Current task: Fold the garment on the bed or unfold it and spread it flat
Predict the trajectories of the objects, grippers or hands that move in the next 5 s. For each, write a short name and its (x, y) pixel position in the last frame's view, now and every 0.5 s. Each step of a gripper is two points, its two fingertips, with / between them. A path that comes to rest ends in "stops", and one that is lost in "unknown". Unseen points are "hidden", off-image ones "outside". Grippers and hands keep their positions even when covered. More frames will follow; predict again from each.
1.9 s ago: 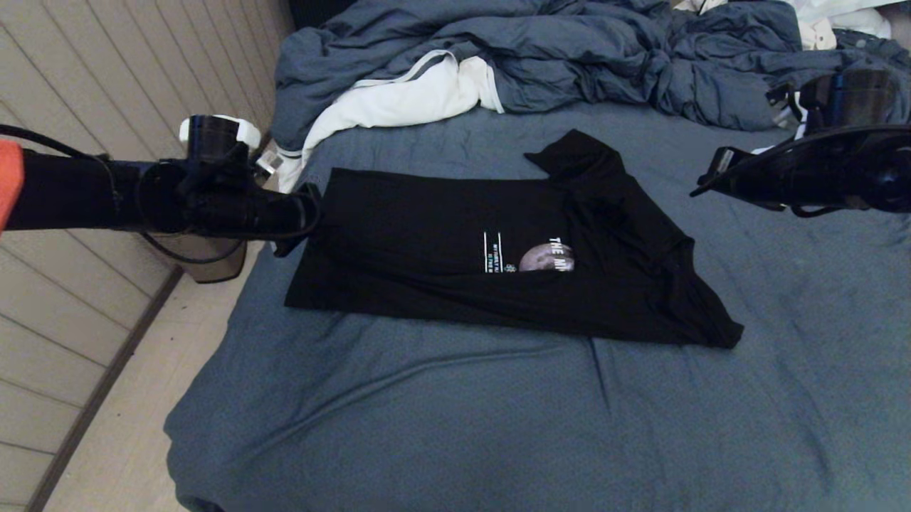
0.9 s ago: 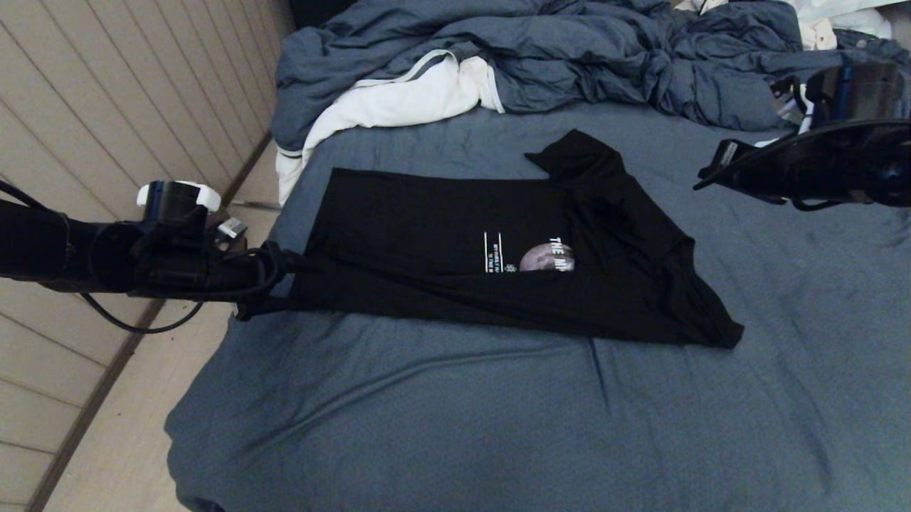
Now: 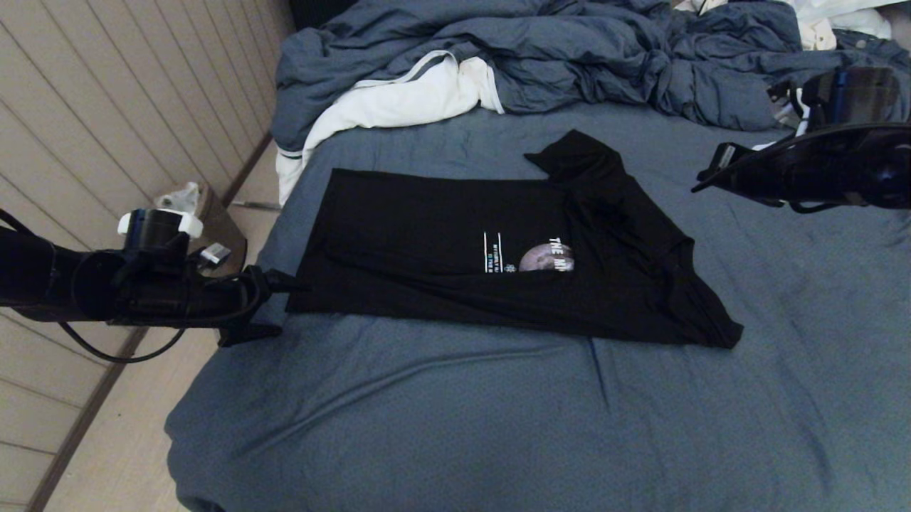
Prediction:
robot's left gripper: (278, 333)/(313, 290) (286, 325)/(319, 283) (293, 313)/(324, 272) (305, 303)/(321, 280) (317, 291)/(318, 290) (319, 305)/(319, 304) (314, 292)/(314, 292) (314, 289)/(315, 288) stops
robot's right gripper: (698, 181)/(700, 181) (699, 180)/(701, 181) (700, 179)/(701, 180) (701, 178)/(703, 179) (700, 179)/(701, 180) (703, 179)/(704, 180) (706, 190)/(708, 191) (723, 283)/(725, 284) (739, 311)/(741, 312) (738, 309)/(739, 310) (725, 305)/(751, 317)

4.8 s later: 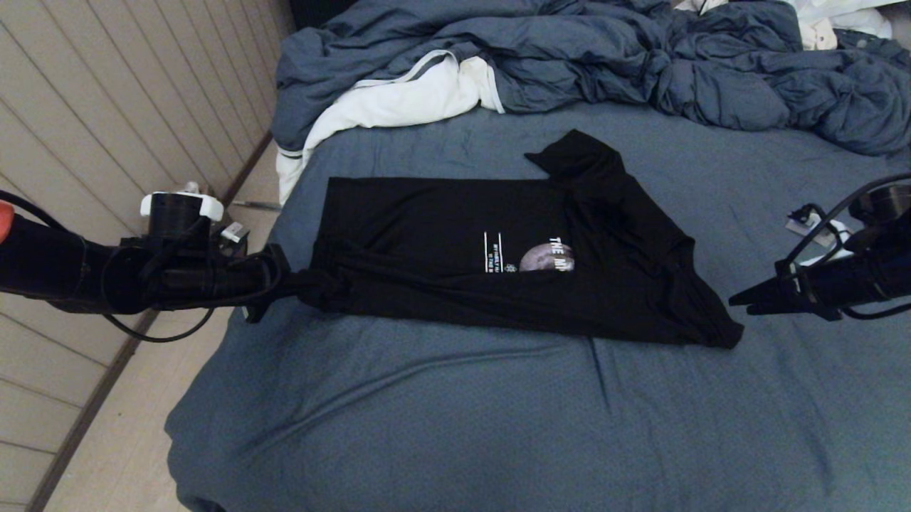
black t-shirt with moon print: (512, 255) (512, 255) (512, 255) (512, 255) (512, 255) (512, 255) (512, 255) (514, 255) (517, 256) (521, 263) (528, 275)
robot's left gripper: (317, 286)/(318, 285) (317, 285)/(318, 285) (318, 285)/(319, 284) (320, 283)/(321, 282) (322, 285)/(323, 284) (325, 285)/(325, 284) (327, 285)/(327, 285) (324, 286)/(325, 285) (318, 287)/(318, 286) (309, 296)/(309, 295) (302, 319)/(303, 318)
robot's right gripper: (730, 307)/(747, 314) (713, 305)/(743, 321) (699, 313)/(732, 332) (683, 319)/(716, 338) (676, 316)/(710, 335) (682, 321)/(696, 329) (691, 324)/(693, 324) (707, 320)/(708, 321) (722, 316)/(724, 317) (737, 321)/(739, 322) (759, 335)/(760, 337)

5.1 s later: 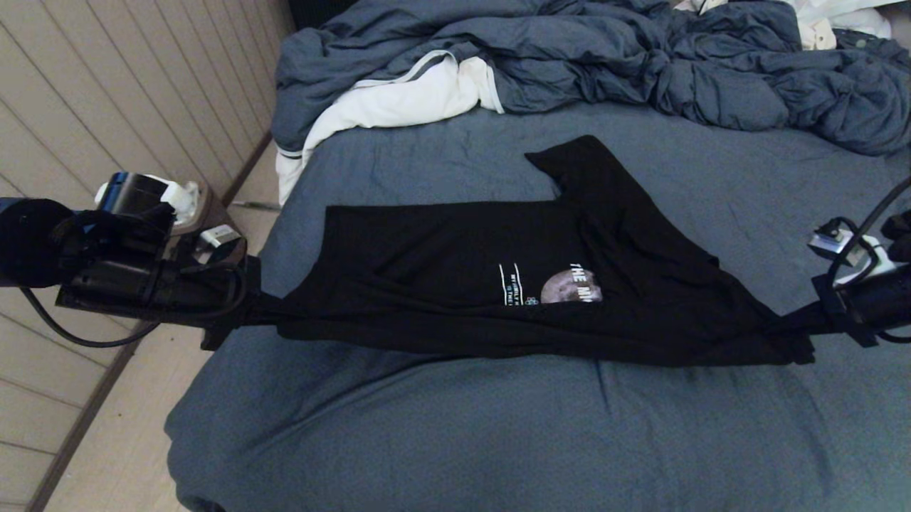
black t-shirt with moon print: (530, 279) (537, 295) (539, 309) (540, 318) (542, 327) (543, 336) (545, 342) stops
robot's left gripper: (301, 320)/(302, 319) (294, 334)/(295, 333) (294, 357)/(294, 357) (290, 375)/(291, 374) (287, 376)/(288, 375) (285, 395)/(286, 394) (286, 407)/(287, 406) (272, 417)/(298, 394) (254, 417)/(294, 378) (251, 346)/(291, 304) (259, 269)/(282, 244)
robot's right gripper: (764, 337)/(765, 339) (784, 351)/(785, 352) (792, 367)/(794, 368) (797, 379)/(799, 381) (810, 389)/(813, 390) (813, 401)/(816, 403) (806, 413)/(809, 414) (793, 402)/(822, 418) (787, 393)/(831, 418) (786, 345)/(828, 370) (801, 291)/(826, 305)

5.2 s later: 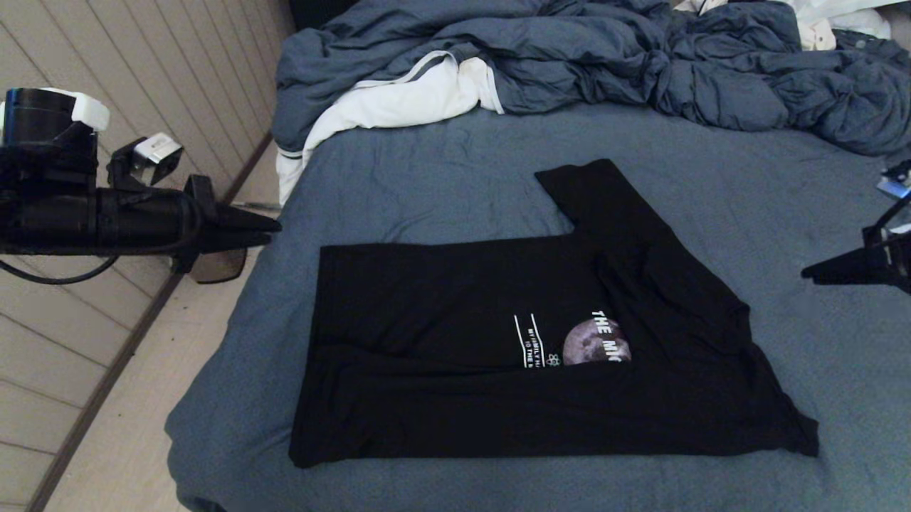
robot's left gripper: (268, 240)/(278, 229) (285, 213)/(286, 212) (297, 202)/(297, 201) (314, 233)/(319, 229) (313, 250)/(335, 231) (325, 261)/(355, 238) (343, 254)/(346, 252) stops
robot's right gripper: (803, 281)/(813, 286) (773, 234)/(775, 235) (745, 213)/(747, 214) (728, 197)/(730, 198) (717, 200)/(719, 200) (713, 203)/(714, 203) (713, 203)/(714, 203) (704, 208)/(705, 208) (673, 200)/(674, 201) (653, 205)/(669, 210) (643, 210)/(672, 219)

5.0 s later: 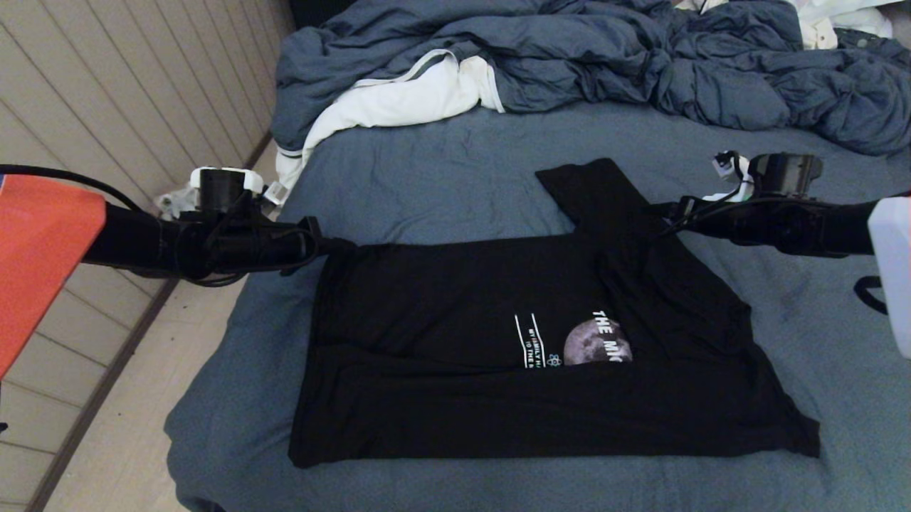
black t-shirt with moon print: (545, 348) (545, 348) (546, 348) (547, 347) (547, 346) (548, 346) (550, 352) (552, 358) (553, 362) stops
robot's left gripper: (345, 247)/(345, 247) (345, 249)/(346, 248) (346, 250)/(347, 249) (343, 238)/(344, 237) (331, 231)/(332, 230) (320, 246)/(321, 246) (316, 267)/(317, 266) (315, 295)/(315, 294) (314, 306)/(315, 306) (303, 304)/(304, 303) (302, 312)/(303, 312)
robot's right gripper: (643, 210)/(672, 219) (644, 216)/(666, 223) (651, 223)/(652, 223) (661, 207)/(662, 208) (674, 203)/(676, 203) (698, 210)/(699, 211) (700, 233)/(702, 233) (707, 247)/(708, 248) (728, 256)/(729, 256) (732, 251)/(734, 251) (734, 263)/(735, 263)

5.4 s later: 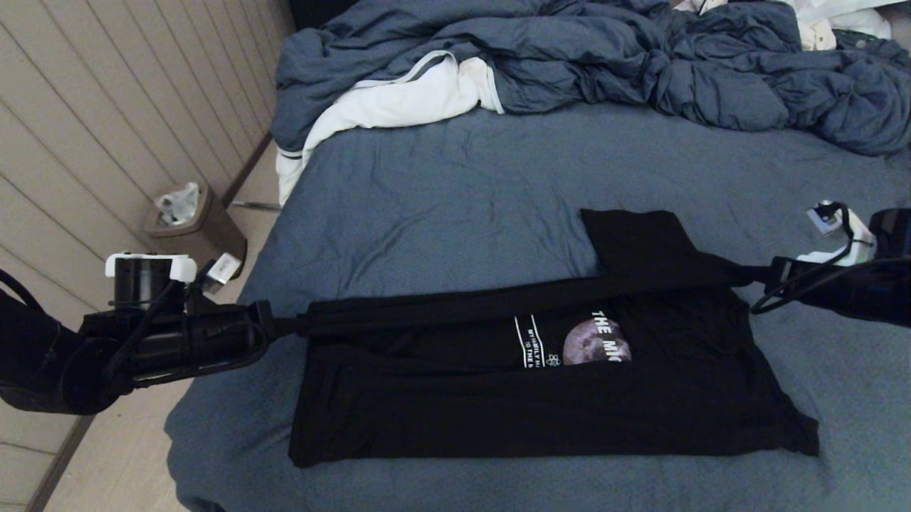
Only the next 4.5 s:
robot's left gripper: (308, 324)/(308, 323) (301, 331)/(320, 320) (284, 299)/(313, 279) (305, 290)/(343, 267) (322, 308)/(364, 286) (321, 314)/(363, 291) (320, 315)/(362, 291) (318, 310)/(361, 286) (311, 296)/(349, 273) (315, 282)/(317, 281)
robot's right gripper: (728, 274)/(730, 275) (727, 275)/(729, 275) (727, 275)/(728, 276) (725, 268)/(726, 268) (714, 264)/(715, 264) (718, 270)/(719, 270) (715, 268)/(741, 270) (722, 241)/(759, 247) (702, 221)/(743, 232) (673, 222)/(711, 233)

